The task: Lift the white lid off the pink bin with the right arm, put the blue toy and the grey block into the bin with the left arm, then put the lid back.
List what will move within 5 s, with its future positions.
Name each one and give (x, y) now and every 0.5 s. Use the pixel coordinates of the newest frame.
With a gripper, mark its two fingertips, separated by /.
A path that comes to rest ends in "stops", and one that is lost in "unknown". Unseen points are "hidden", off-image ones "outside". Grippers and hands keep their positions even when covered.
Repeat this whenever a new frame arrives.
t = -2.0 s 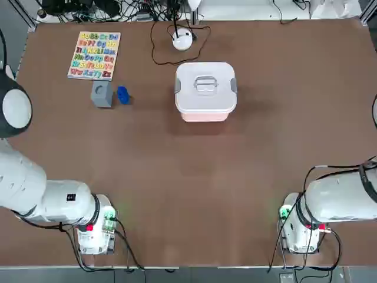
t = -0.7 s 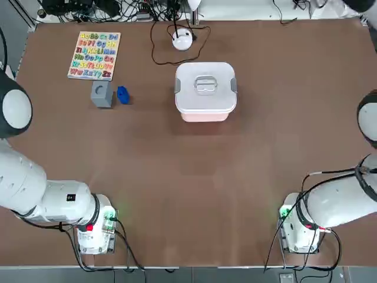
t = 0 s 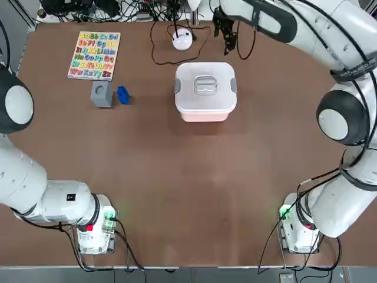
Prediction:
white lid: (206, 87) (206, 87) (206, 87) (206, 87) (206, 87) (206, 87) (206, 87) (206, 87) (206, 85) (207, 81) (217, 65)
right gripper: (226, 54)/(216, 37) (215, 73)/(206, 58) (211, 82)/(202, 67) (213, 80)/(204, 65) (214, 78)/(207, 62) (214, 79)/(207, 64) (212, 81)/(205, 67) (212, 83)/(205, 71) (211, 81)/(206, 71) (210, 74)/(207, 68) (219, 58)/(218, 54)

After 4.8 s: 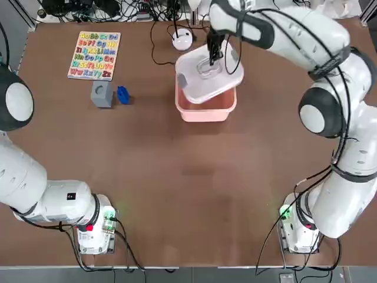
white lid: (210, 71) (228, 57) (253, 50) (264, 47) (268, 46) (269, 45) (270, 45) (271, 46) stops
blue toy: (123, 95) (123, 95) (123, 95) (123, 95) (123, 95) (123, 95) (122, 94) (124, 74) (152, 64) (181, 77) (189, 102)
left gripper: outside outside (98, 43)/(116, 41) (105, 62)/(121, 62) (113, 86)/(126, 88) (117, 94)/(127, 96) (117, 92)/(126, 94) (118, 70)/(128, 70) (145, 60)/(157, 58) (174, 73)/(187, 71) (179, 80)/(196, 75)
right gripper: (211, 65)/(210, 61) (232, 48)/(230, 43) (256, 41)/(255, 37) (268, 38)/(266, 34) (271, 37)/(269, 35) (273, 37)/(271, 35) (274, 38)/(271, 35) (275, 38)/(273, 35) stops

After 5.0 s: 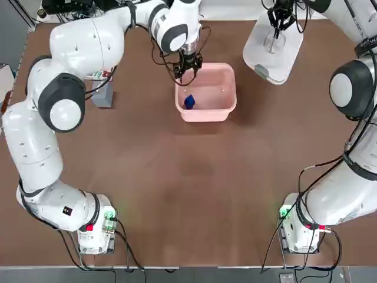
blue toy: (189, 102) (194, 101) (195, 100) stops
grey block: (102, 94) (102, 94) (102, 94) (102, 94) (102, 94) (102, 94) (104, 89) (121, 73) (150, 65) (174, 76) (190, 91)
left gripper: (179, 80)/(196, 75) (149, 59)/(169, 55) (123, 67)/(143, 63) (104, 77)/(122, 75) (97, 85)/(114, 84) (99, 90)/(112, 89) (103, 85)/(112, 84) (118, 67)/(127, 65) (145, 58)/(155, 55) (169, 69)/(179, 66) (183, 75)/(196, 71)

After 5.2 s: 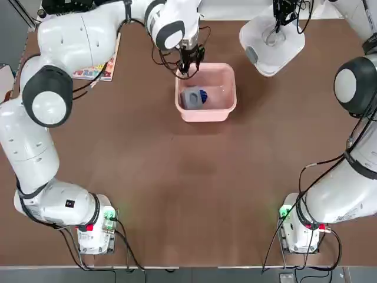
white lid: (272, 42) (258, 40) (235, 57) (214, 77) (213, 73) (206, 85) stops
blue toy: (200, 97) (207, 91) (209, 90) hidden hidden hidden hidden hidden hidden hidden hidden
left gripper: (184, 75)/(199, 70) (152, 39)/(170, 33) (133, 22)/(153, 16) outside outside outside outside outside outside outside outside
right gripper: (277, 33)/(276, 29) (263, 33)/(262, 29) (238, 50)/(237, 46) (216, 71)/(215, 67) (214, 68)/(214, 64) (207, 81)/(207, 77) (207, 81)/(207, 77) (207, 83)/(206, 78) (207, 83)/(207, 79) (209, 89)/(207, 79) (210, 91)/(208, 79)

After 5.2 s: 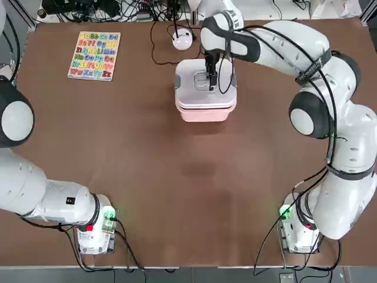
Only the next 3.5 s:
right gripper: (211, 90)/(208, 78) (216, 79)/(211, 66) (230, 70)/(220, 61) (269, 47)/(254, 42) (307, 24)/(289, 24) (335, 8)/(313, 10) (343, 4)/(318, 4) (343, 2)/(319, 2)

